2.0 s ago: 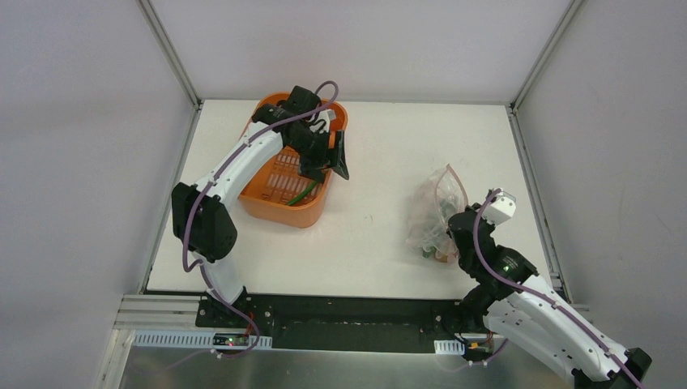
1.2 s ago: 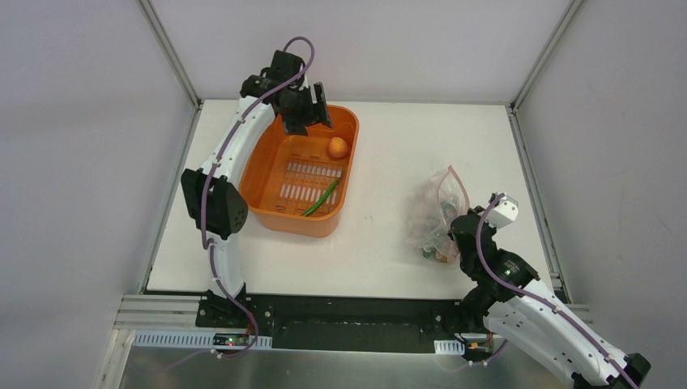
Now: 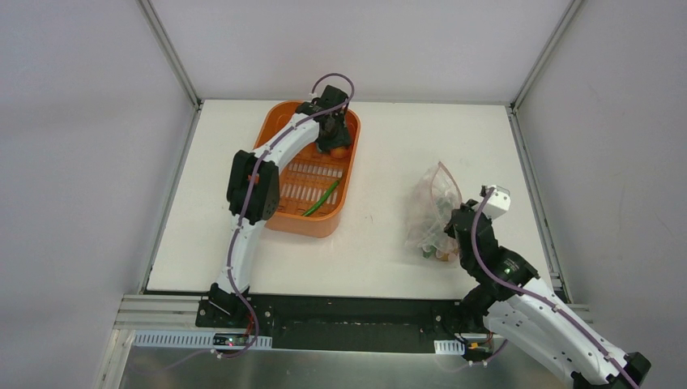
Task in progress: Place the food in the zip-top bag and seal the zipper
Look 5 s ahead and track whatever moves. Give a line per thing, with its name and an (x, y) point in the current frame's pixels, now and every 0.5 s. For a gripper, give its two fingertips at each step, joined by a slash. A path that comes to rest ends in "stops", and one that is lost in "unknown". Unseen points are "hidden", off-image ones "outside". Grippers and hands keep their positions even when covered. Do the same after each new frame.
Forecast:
orange round fruit: (338, 148) (330, 144) (325, 113) (372, 120) (403, 131) (418, 147) (406, 154) (395, 160) (400, 162) (421, 189) (421, 193)
clear zip-top bag: (435, 213) (433, 200) (427, 194) (425, 194) (426, 195) (429, 196) (428, 195) (423, 198) (422, 197) stops
robot's left gripper: (330, 151)/(344, 147) (322, 145)/(336, 142) (314, 116)/(330, 112) (371, 119)/(386, 117) (393, 135)/(407, 133) (403, 152)/(417, 151) (393, 158)/(408, 158) (383, 164)/(399, 164) (388, 160)/(411, 160) (363, 141)/(388, 140) (304, 197)/(330, 197)
robot's right gripper: (455, 210)/(455, 210) (414, 171)/(414, 171) (403, 160)/(403, 160) (404, 161)/(404, 161) (416, 164)/(416, 164) (422, 163)/(422, 163) (417, 164)/(417, 164) (407, 161)/(407, 161) (414, 159)/(414, 159) (411, 160)/(411, 160) (407, 162)/(407, 162)

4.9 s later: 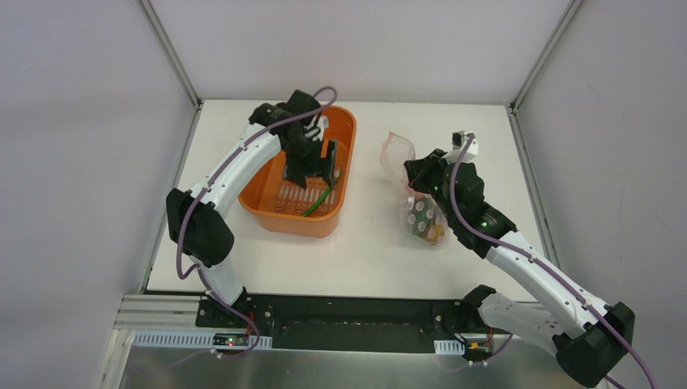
orange round fruit: (421, 193) (421, 193) (421, 193) (423, 184) (406, 170) stops
long green chili pepper: (323, 197) (323, 197) (322, 198) (312, 188) (305, 188) (305, 191) (304, 193) (305, 190) (306, 187) (311, 167) (326, 132)
clear zip-top bag: (418, 193) (418, 193) (416, 193) (418, 183) (409, 171) (411, 172) stops
robot's left gripper: (308, 185)/(333, 185) (301, 219)/(327, 219) (308, 216)/(332, 215) (283, 208)/(309, 205) (284, 181)/(309, 178) (301, 183)/(323, 185) (302, 190)/(314, 192) (304, 195)/(308, 196) (308, 183)/(310, 184) (313, 156)/(316, 157) (333, 124)/(336, 124)
robot's right gripper: (407, 161)/(407, 161) (407, 162)/(407, 162) (407, 163)/(407, 163) (413, 144)/(413, 144) (414, 134)/(414, 134) (418, 139)/(418, 139) (417, 140)/(417, 140) (419, 138)/(419, 138) (421, 140)/(421, 140) stops

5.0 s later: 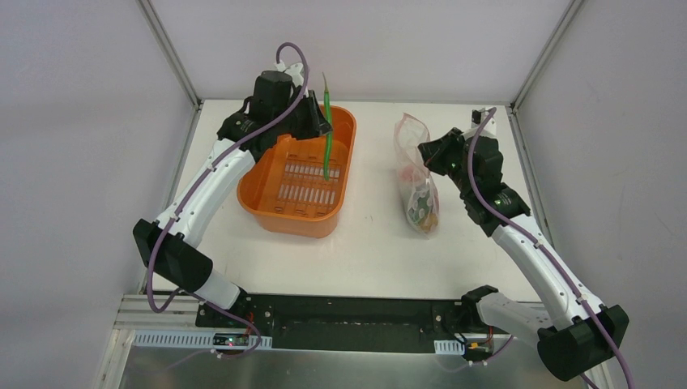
orange round fruit: (409, 174) (404, 175) (398, 173) (399, 170) (409, 174) (395, 179) (379, 197) (366, 218) (361, 245) (359, 255) (357, 249)
long green chili pepper: (327, 129) (368, 89) (398, 82) (413, 114) (415, 158) (404, 168) (392, 189) (380, 211) (370, 233) (365, 241) (365, 238)
clear zip-top bag: (415, 175) (411, 176) (405, 176) (406, 174) (414, 174) (408, 180) (404, 198) (399, 215) (392, 230) stops
robot's left gripper: (329, 128)/(332, 128) (366, 86)/(369, 85) (399, 80)/(401, 80) (412, 106)/(418, 108) (399, 129)/(413, 133) (385, 141)/(401, 144) (372, 151)/(390, 153) (343, 184)/(355, 193) (329, 205)/(341, 222) (341, 210)/(349, 225) (342, 208)/(342, 209)
robot's right gripper: (421, 144)/(421, 144) (417, 147)/(417, 147) (417, 141)/(417, 141) (421, 134)/(421, 134) (427, 133)/(427, 133) (424, 141)/(424, 141) (416, 146)/(416, 146) (414, 192)/(414, 192) (395, 219)/(395, 219) (388, 203)/(388, 203) (392, 203)/(392, 203)

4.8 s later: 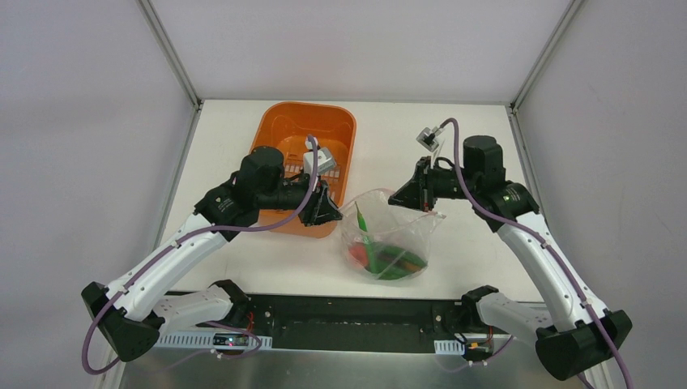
orange round fruit: (360, 254) (354, 243) (352, 240) (351, 237) (352, 236) (352, 236) (351, 236) (351, 236) (351, 236) (354, 235) (356, 234)
long green chili pepper: (366, 240) (362, 236) (356, 229) (352, 224) (352, 222) (352, 223) (353, 224) (352, 225) stops
clear zip-top bag: (389, 234) (387, 227) (381, 222) (376, 217) (374, 215) (374, 215) (374, 215) (374, 216) (372, 219) stops
robot's left gripper: (341, 210)/(343, 215) (342, 200)/(342, 200) (334, 185)/(335, 186) (329, 182)/(329, 182) (325, 183)/(326, 183) (325, 185)/(325, 185) (324, 185)/(324, 185) (324, 169)/(340, 183) (398, 182)/(407, 207) (414, 194)/(417, 209) (416, 202)/(418, 214)
robot's right gripper: (389, 200)/(389, 200) (391, 204)/(393, 201) (404, 208)/(418, 190) (409, 223)/(422, 214) (408, 211)/(413, 207) (412, 200)/(420, 195) (411, 202)/(411, 202) (408, 203)/(408, 203) (405, 211)/(405, 211) stops

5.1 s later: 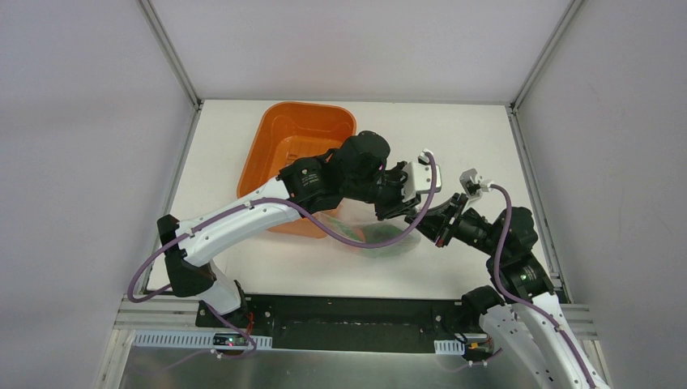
orange round fruit: (356, 234) (357, 234) (359, 233) (359, 235) (358, 237) (357, 237) (360, 236) (366, 236) (372, 240) (377, 235) (411, 199)
long green chili pepper: (348, 228) (348, 229) (352, 228) (350, 229) (349, 229) (350, 229) (353, 233) (362, 234) (372, 235) (379, 230) (405, 181)
clear zip-top bag: (371, 221) (372, 221) (374, 222) (373, 224) (371, 226) (368, 227) (373, 227) (383, 226) (395, 223) (404, 215) (428, 172)
robot's left gripper: (417, 205)/(418, 212) (419, 208)/(420, 214) (420, 210)/(421, 212) (415, 209)/(415, 211) (411, 213)/(412, 215) (411, 219)/(411, 221) (410, 215)/(410, 218) (390, 211)/(391, 214) (367, 210)/(367, 212) (342, 211)/(343, 213) (322, 187)/(343, 221)
robot's right gripper: (405, 216)/(405, 216) (407, 216)/(407, 216) (409, 213)/(409, 213) (413, 211)/(413, 211) (408, 217)/(413, 209) (407, 217)/(409, 213) (414, 212)/(414, 212) (424, 203)/(424, 203) (443, 190)/(443, 190) (450, 187)/(450, 187) (456, 140)/(456, 140)

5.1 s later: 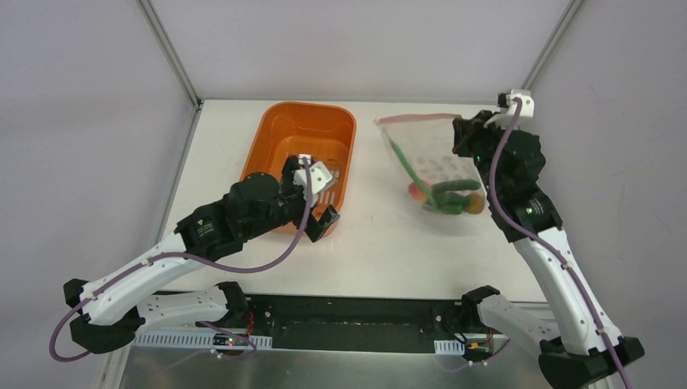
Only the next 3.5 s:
orange round fruit: (419, 191) (405, 186) (402, 190) (401, 191) (395, 196) stops
long green chili pepper: (410, 171) (385, 186) (384, 196) (384, 199) (377, 215) (373, 218) stops
clear zip-top bag: (433, 163) (398, 197) (394, 207) (393, 210) (390, 221) stops
orange plastic basket: (299, 169) (299, 169) (299, 169) (299, 169) (296, 173) (289, 177) stops
robot's left gripper: (315, 182)/(339, 214) (284, 179)/(316, 196) (281, 175)/(313, 185) (301, 191)/(329, 195) (269, 200)/(299, 199) (248, 200)/(279, 198) (240, 184)/(272, 181) (223, 188)/(257, 182)
robot's right gripper: (457, 119)/(457, 119) (411, 198)/(415, 196) (408, 205)/(423, 198) (393, 214)/(405, 216) (385, 242)/(403, 246) (395, 223)/(415, 225) (426, 190)/(453, 197) (441, 182)/(468, 194)

